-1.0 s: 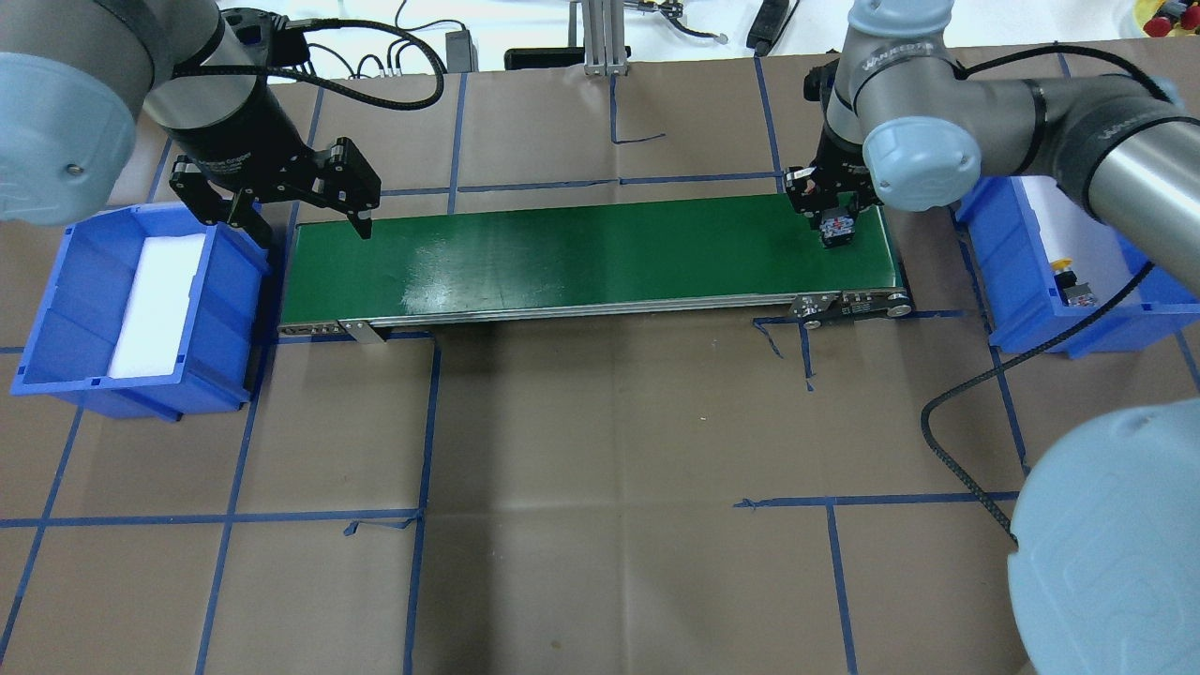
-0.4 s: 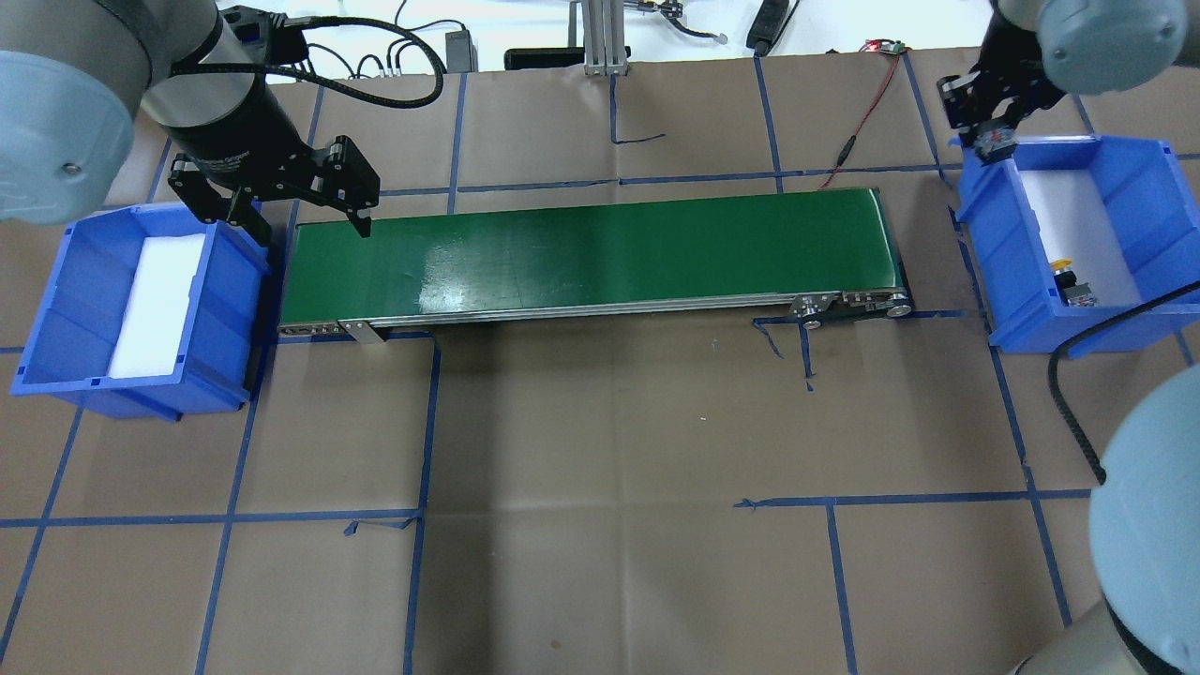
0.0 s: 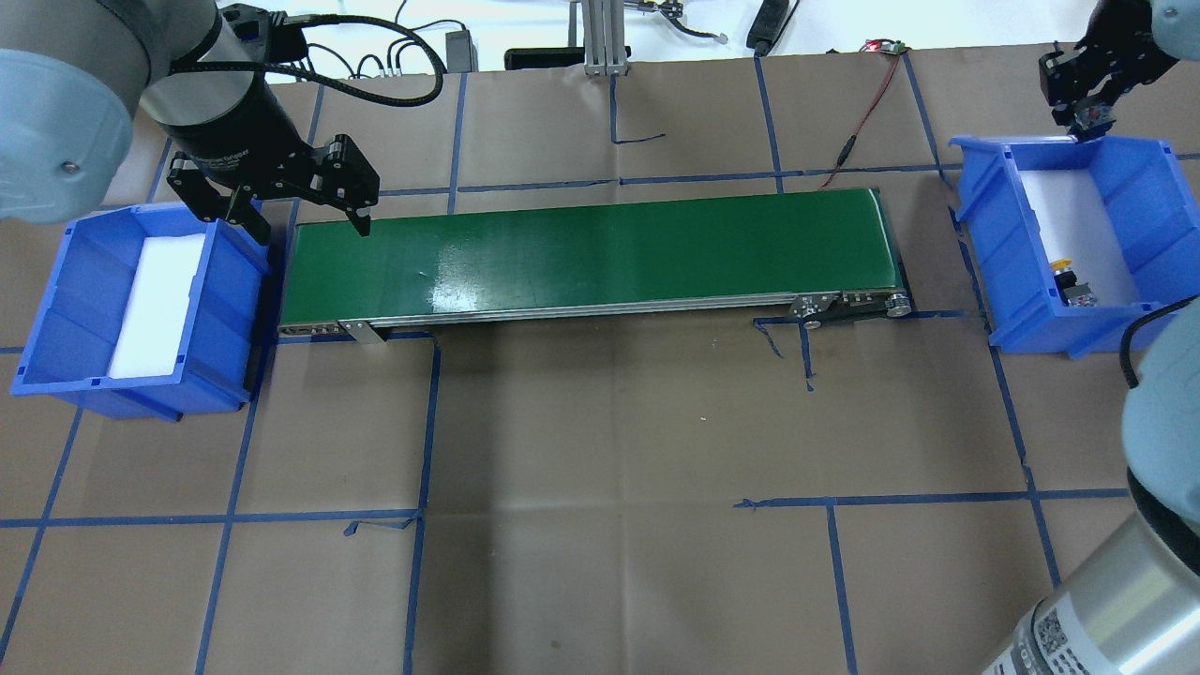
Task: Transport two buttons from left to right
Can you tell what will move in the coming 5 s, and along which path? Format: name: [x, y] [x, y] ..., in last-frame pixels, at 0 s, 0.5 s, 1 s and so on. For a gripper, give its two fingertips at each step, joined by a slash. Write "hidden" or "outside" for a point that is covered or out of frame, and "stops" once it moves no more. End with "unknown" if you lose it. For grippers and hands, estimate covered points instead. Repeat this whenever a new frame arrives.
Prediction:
red-capped push button: [1091, 122] [1090, 164] [1075, 189] [1063, 197] [1052, 199] [1044, 201] [1044, 201] [1044, 201] [1044, 201] [1044, 201] hidden
robot's right gripper: [1063, 115]/[1100, 107] [1067, 161]/[1101, 156] [1052, 191]/[1085, 187] [1040, 206]/[1072, 203] [1034, 202]/[1066, 199] [1026, 192]/[1088, 185] [1060, 159]/[1139, 150] [1003, 101]/[1086, 97] [888, 180]/[980, 184] [802, 225]/[901, 232] [795, 232]/[892, 240]

